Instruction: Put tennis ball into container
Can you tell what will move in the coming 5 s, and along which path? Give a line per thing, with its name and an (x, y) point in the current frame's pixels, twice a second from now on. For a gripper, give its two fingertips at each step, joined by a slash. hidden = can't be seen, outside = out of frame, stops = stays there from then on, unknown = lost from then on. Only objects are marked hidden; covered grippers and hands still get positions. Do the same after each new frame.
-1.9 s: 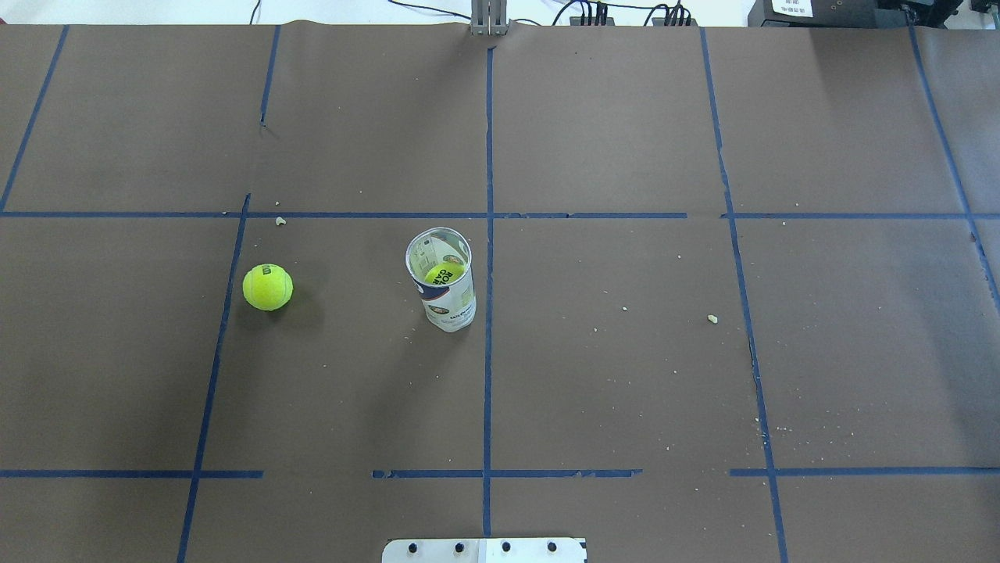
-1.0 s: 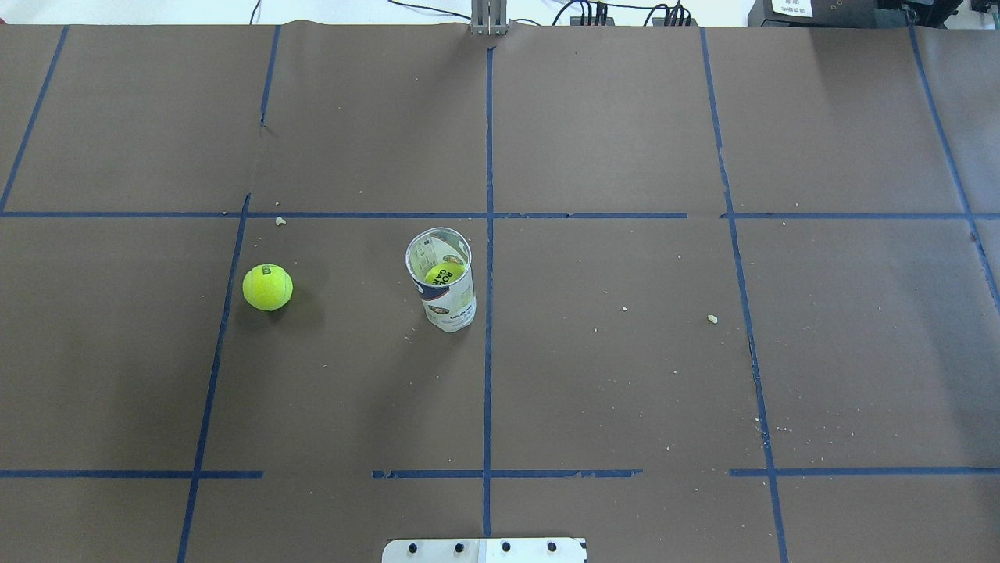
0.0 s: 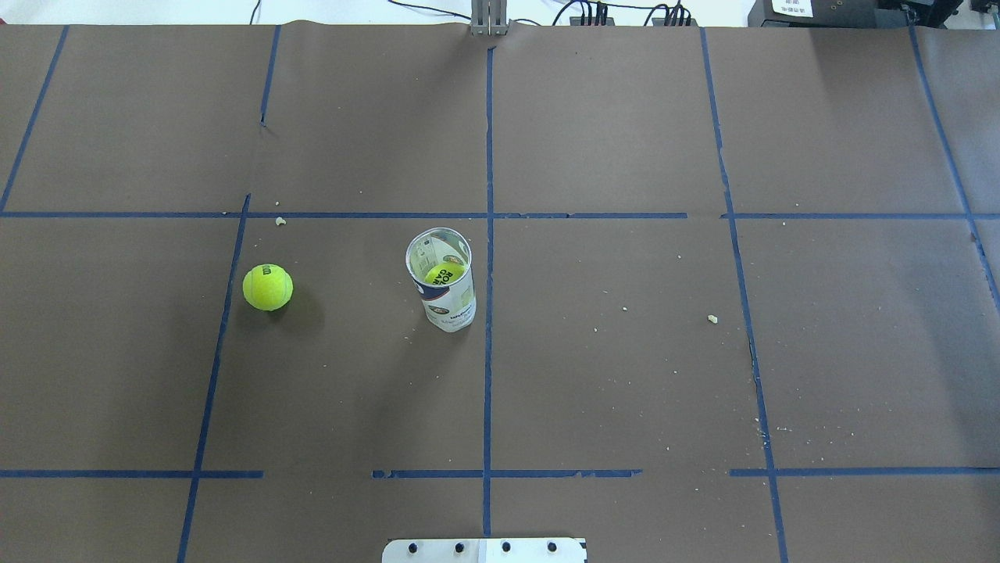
yellow tennis ball: (267, 286) (267, 286) (267, 286) (267, 286) (267, 286) (268, 286) (270, 285) (273, 279) (261, 249) (255, 215) (351, 223)
black robot gripper: outside (33, 166)/(27, 156) (120, 197)/(113, 186) (245, 239)/(238, 227) (285, 254)/(275, 243) (299, 272)/(269, 270) (303, 280)/(261, 283) (299, 276)/(255, 278) (289, 248)/(240, 247) (286, 215)/(230, 213) (380, 216)/(324, 228)

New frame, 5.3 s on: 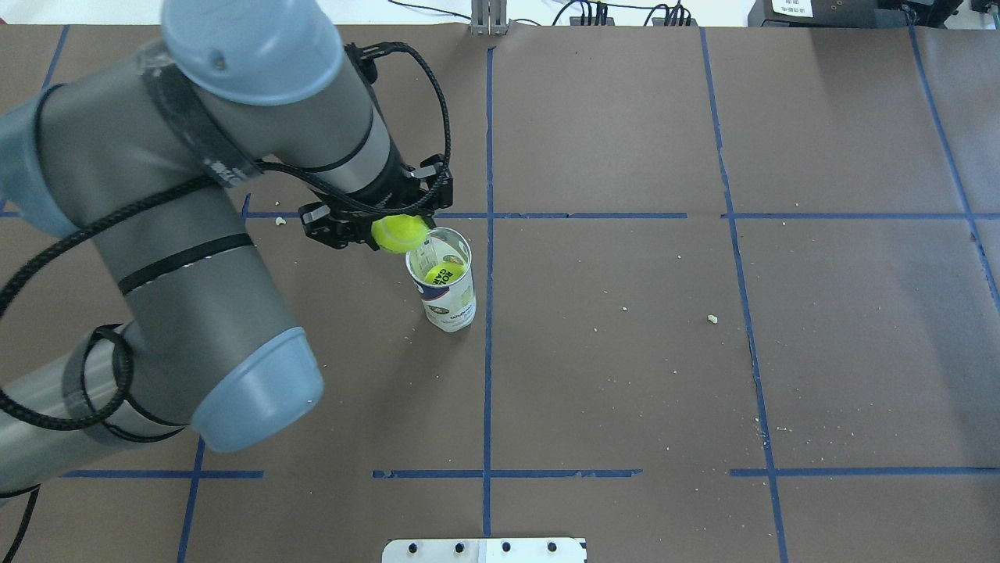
yellow tennis ball: (400, 227) (439, 242) (441, 256) stops
black robot gripper: (428, 217)/(372, 236) (467, 229)/(408, 249) (473, 229)/(399, 254) (409, 209)/(348, 224) (279, 173)/(257, 163) (122, 136)/(117, 117) outside outside outside outside outside

